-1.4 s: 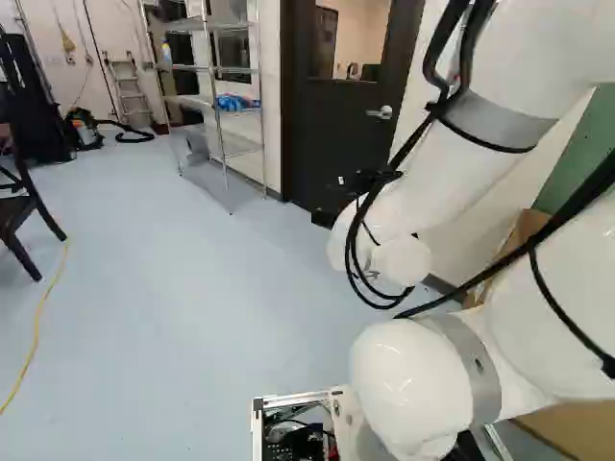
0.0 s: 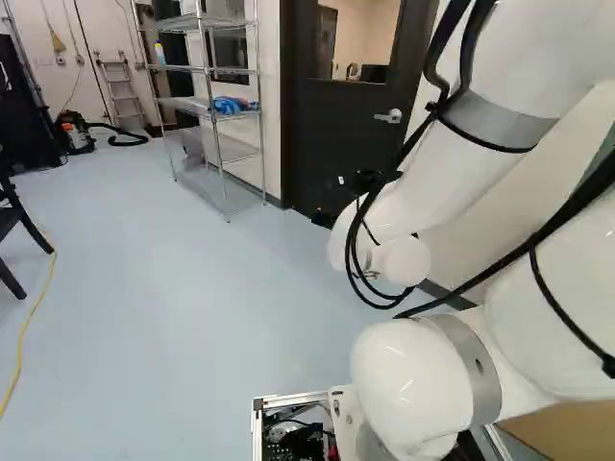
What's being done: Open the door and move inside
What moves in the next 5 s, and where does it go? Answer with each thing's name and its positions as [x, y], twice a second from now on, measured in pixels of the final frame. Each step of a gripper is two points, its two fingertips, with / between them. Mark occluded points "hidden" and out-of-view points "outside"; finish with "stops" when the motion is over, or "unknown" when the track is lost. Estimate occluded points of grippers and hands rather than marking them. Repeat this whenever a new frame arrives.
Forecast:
dark door with window: [350, 110] [343, 115] [337, 119] [324, 125] [306, 130] [292, 134] [279, 137] [270, 141] stops

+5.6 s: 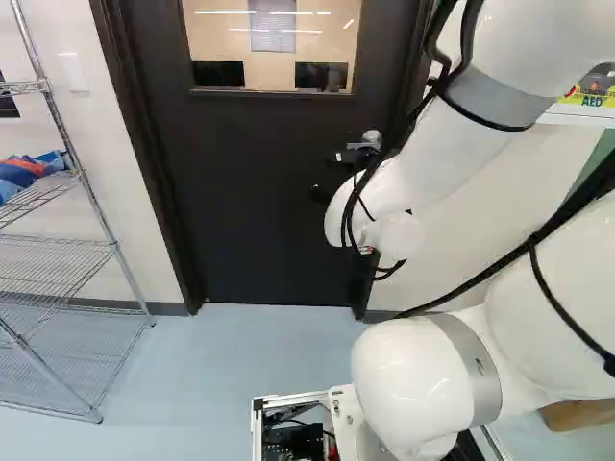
robot's right gripper: [315, 186]/[357, 185] [314, 171]/[356, 170] [314, 157]/[355, 157] [314, 143]/[355, 143] [316, 130]/[357, 130] [316, 122]/[355, 123] [315, 122]/[353, 122] [314, 132]/[351, 132] [313, 143]/[349, 143] [313, 153]/[348, 153] [312, 163]/[347, 162]

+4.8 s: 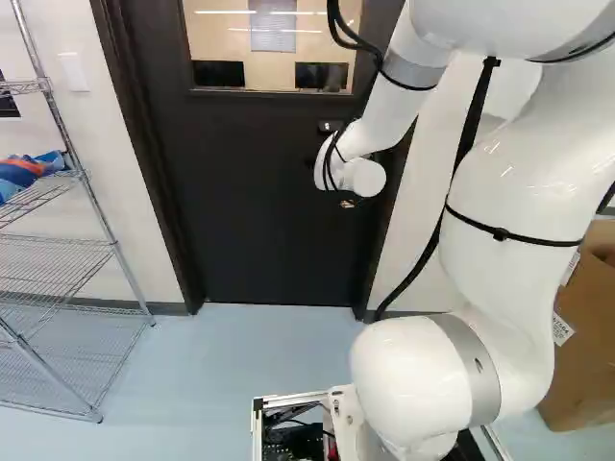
robot's right gripper: [312, 159]/[347, 158] [312, 168]/[346, 168] [312, 171]/[347, 170] [317, 168]/[354, 168] [319, 160]/[358, 160] [320, 149]/[359, 149] [322, 136]/[362, 137] [324, 129]/[364, 130] [325, 132]/[363, 133] [324, 142]/[361, 143] [324, 152]/[360, 153]

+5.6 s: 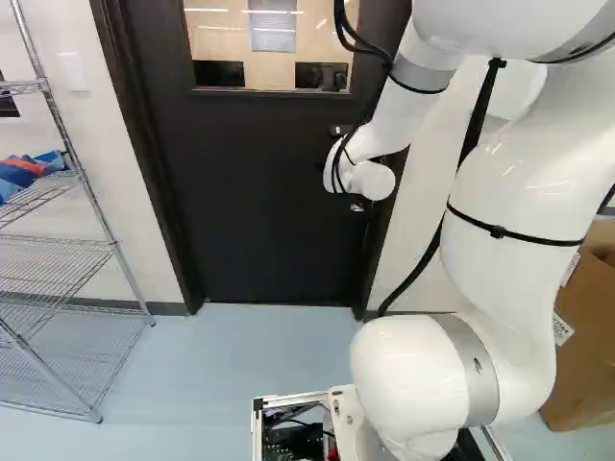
dark door with window: [272, 143] [272, 142] [271, 141] [271, 140] [270, 138] [268, 136] [266, 134] stops
robot's right gripper: [323, 163]/[358, 163] [329, 160]/[364, 164] [334, 158]/[366, 167] [333, 157]/[363, 169] [328, 153]/[357, 165] [324, 150]/[351, 161] [321, 147]/[347, 158] [315, 149]/[343, 159] [291, 152]/[321, 155] [274, 155]/[303, 153] [267, 152]/[295, 150]

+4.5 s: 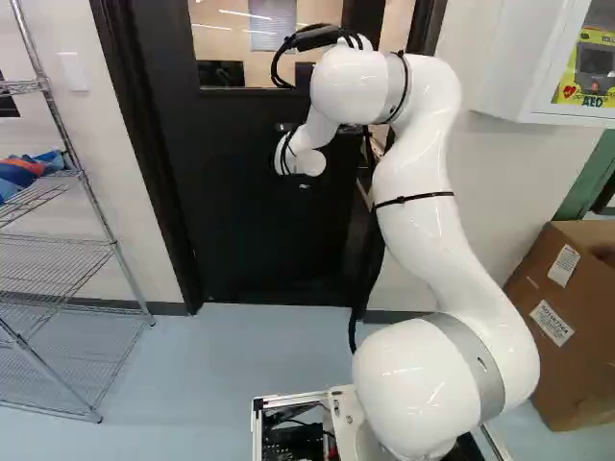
robot's right gripper: [274, 155]/[303, 153] [267, 152]/[295, 150] [262, 152]/[290, 150] [262, 155]/[291, 152] [263, 159]/[293, 156] [264, 163]/[295, 160] [265, 168]/[297, 164] [266, 174]/[299, 168] [265, 178]/[299, 170] [269, 184]/[305, 175] [279, 189]/[318, 182]

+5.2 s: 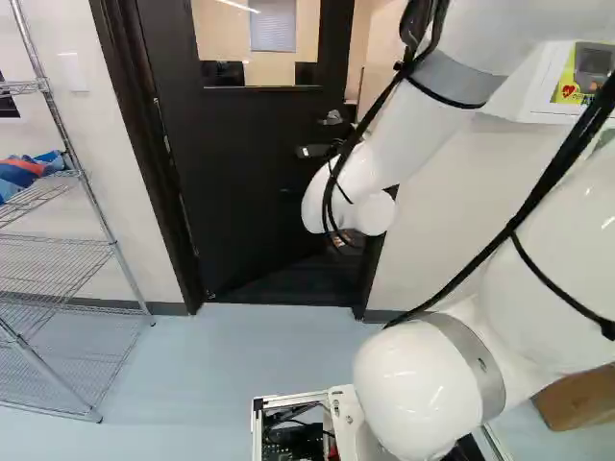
dark door with window: [256, 129] [256, 129] [256, 131] [256, 134] [267, 137] [290, 142] [296, 147] [302, 152] [306, 156] stops
robot's right gripper: [285, 190]/[325, 185] [292, 192]/[332, 187] [292, 192]/[332, 187] [292, 192]/[332, 187] [292, 192]/[332, 187] [292, 192]/[332, 187] [292, 192]/[332, 187] [292, 192]/[332, 187] [292, 192]/[332, 187] [296, 190]/[336, 188] [310, 183]/[349, 189]

